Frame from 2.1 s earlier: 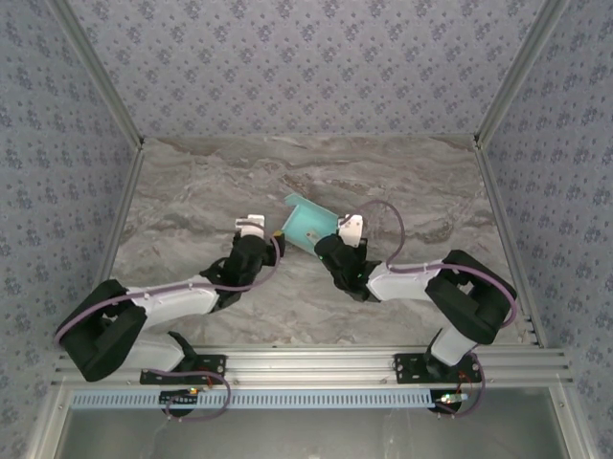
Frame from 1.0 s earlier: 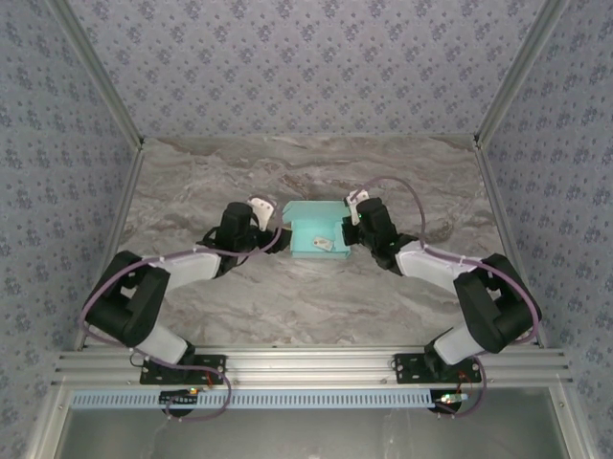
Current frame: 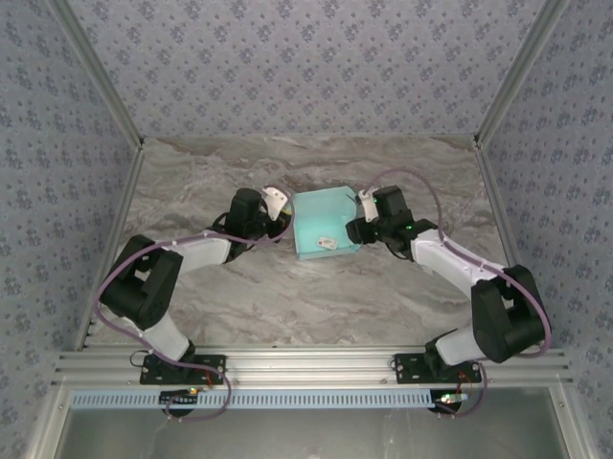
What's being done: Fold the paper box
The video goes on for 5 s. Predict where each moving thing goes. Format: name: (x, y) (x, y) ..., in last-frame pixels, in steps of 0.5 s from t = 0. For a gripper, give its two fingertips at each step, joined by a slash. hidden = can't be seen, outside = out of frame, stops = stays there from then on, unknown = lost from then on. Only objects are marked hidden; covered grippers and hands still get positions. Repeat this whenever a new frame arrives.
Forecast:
robot's right gripper: (351, 227)/(367, 222) (357, 231)/(369, 232) (348, 235)/(355, 237) (347, 239)/(352, 239) (346, 239)/(350, 240) (347, 237)/(349, 237) (346, 239)/(361, 239) (347, 239)/(364, 240) (355, 230)/(373, 228) (348, 209)/(364, 202) (347, 202)/(350, 200)

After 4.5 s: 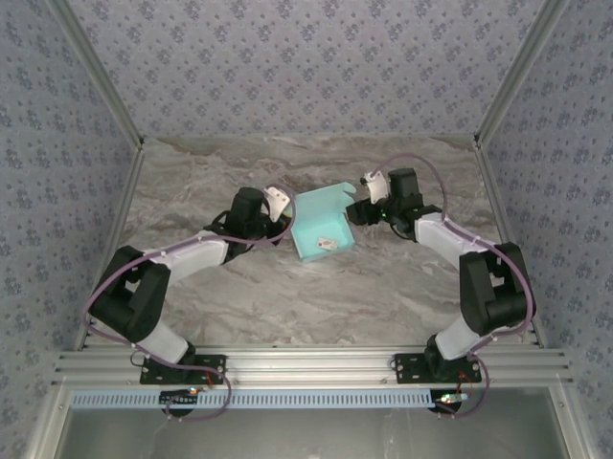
teal paper box: (323, 222) (324, 221) (316, 218) (312, 216) (313, 219) (315, 223) (317, 228) (316, 233) (315, 238) stops
robot's left gripper: (289, 217)/(289, 217) (291, 216)/(291, 216) (284, 206)/(284, 206) (284, 204)/(284, 204) (284, 204)/(284, 204) (286, 210)/(286, 210) (286, 218)/(286, 218) (285, 223)/(285, 223) (285, 227)/(285, 227) (284, 228)/(285, 228) (280, 230)/(286, 230)
robot's right gripper: (348, 209)/(363, 202) (347, 202)/(350, 200) (341, 204)/(342, 203) (341, 203)/(341, 203) (339, 202)/(339, 202) (339, 203)/(340, 204) (340, 214)/(340, 214) (339, 222)/(340, 222) (339, 227)/(340, 228) (340, 232)/(341, 232) (342, 234)/(342, 234)

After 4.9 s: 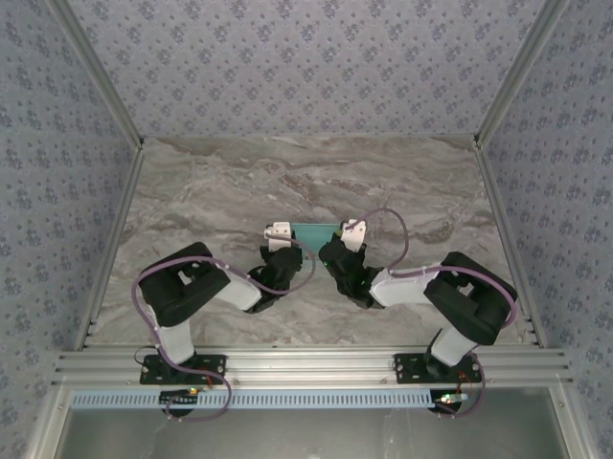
teal paper box: (315, 243) (316, 237) (320, 229) (326, 221) (329, 219) (331, 218) (337, 216) (338, 223) (338, 228) (334, 227) (330, 224)
small white packet: hidden (316, 245) (321, 242) (330, 237) (332, 236) (333, 236) (341, 236) (342, 244) (341, 249) (339, 247) (338, 244)
robot's left gripper: (282, 230)/(286, 229) (276, 233)/(286, 233) (267, 240)/(279, 241) (261, 219)/(280, 224) (273, 217)/(292, 225) (289, 191)/(306, 204) (306, 199)/(307, 200) (306, 208)/(306, 208) (306, 212)/(306, 212) (304, 216)/(304, 216) (297, 217)/(297, 217)
robot's right gripper: (341, 234)/(342, 234) (344, 234)/(344, 234) (349, 234)/(350, 234) (358, 225)/(358, 225) (359, 218)/(368, 217) (358, 224)/(376, 221) (358, 238)/(377, 240) (364, 234)/(381, 238) (358, 244)/(370, 247) (354, 245)/(361, 247) (354, 237)/(360, 238)

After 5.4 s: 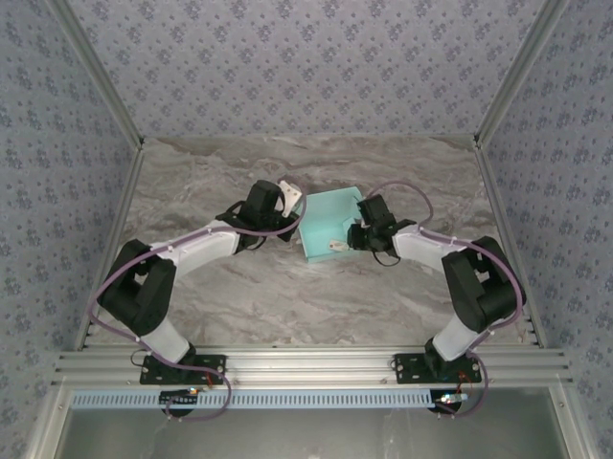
robot's right gripper: (352, 238)/(361, 238) (352, 240)/(358, 240) (358, 237)/(361, 237) (360, 235)/(362, 234) (360, 238)/(362, 238) (355, 237)/(369, 236) (353, 229)/(370, 229) (356, 223)/(362, 222) (356, 221)/(363, 220) (354, 232)/(358, 231) (356, 236)/(359, 235)

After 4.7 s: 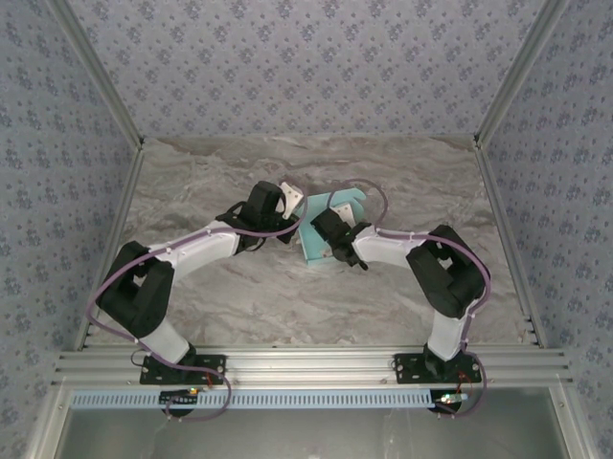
small white packet: (329, 251) (330, 251) (331, 251) (331, 252) (332, 252) (331, 251) (327, 249) (323, 245) (321, 240) hidden hidden
robot's left gripper: (297, 220)/(297, 220) (297, 221)/(297, 221) (297, 221)/(297, 221) (296, 221)/(296, 221) (297, 221)/(297, 221) (296, 220)/(296, 220) (297, 215)/(297, 215) (295, 207)/(295, 207) (295, 208)/(295, 208) (294, 219)/(294, 219) (294, 227)/(294, 227)
robot's right gripper: (355, 236)/(358, 235) (355, 239)/(362, 237) (354, 232)/(372, 229) (359, 217)/(376, 212) (353, 214)/(361, 210) (353, 211)/(354, 211) (355, 210)/(356, 210) (352, 210)/(353, 210) (349, 205)/(350, 205) (347, 213)/(348, 213) (348, 221)/(348, 221)

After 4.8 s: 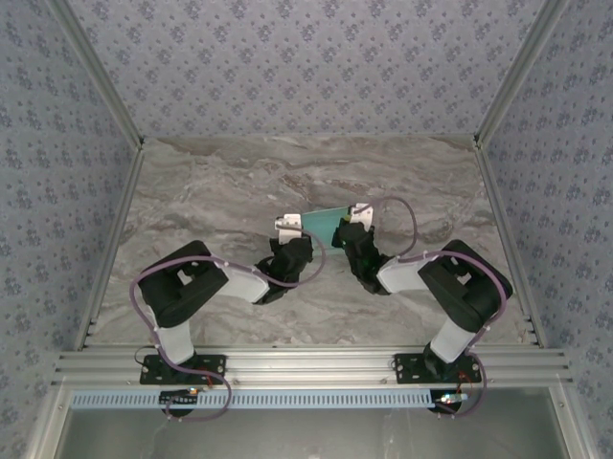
teal paper box: (326, 230) (325, 235) (325, 238) (325, 234) (325, 220) (325, 217) (326, 219) (326, 219) (326, 217) (329, 217) (332, 219)
small white packet: hidden hidden hidden (325, 241) (328, 234) (334, 233) (339, 235) (340, 235) (341, 233) hidden hidden
robot's left gripper: (294, 224)/(294, 224) (292, 228)/(293, 228) (290, 229)/(293, 229) (280, 231)/(290, 231) (268, 218)/(282, 219) (271, 198)/(289, 208) (286, 190)/(299, 205) (295, 194)/(300, 200) (298, 198)/(298, 198) (306, 203)/(306, 203) (305, 213)/(305, 213)
robot's right gripper: (347, 218)/(348, 218) (347, 225)/(348, 225) (348, 227)/(349, 227) (353, 226)/(353, 227) (355, 224)/(355, 224) (356, 221)/(356, 221) (357, 216)/(358, 216) (356, 215)/(357, 215) (356, 213)/(356, 213) (360, 209)/(361, 209) (357, 208)/(358, 208)

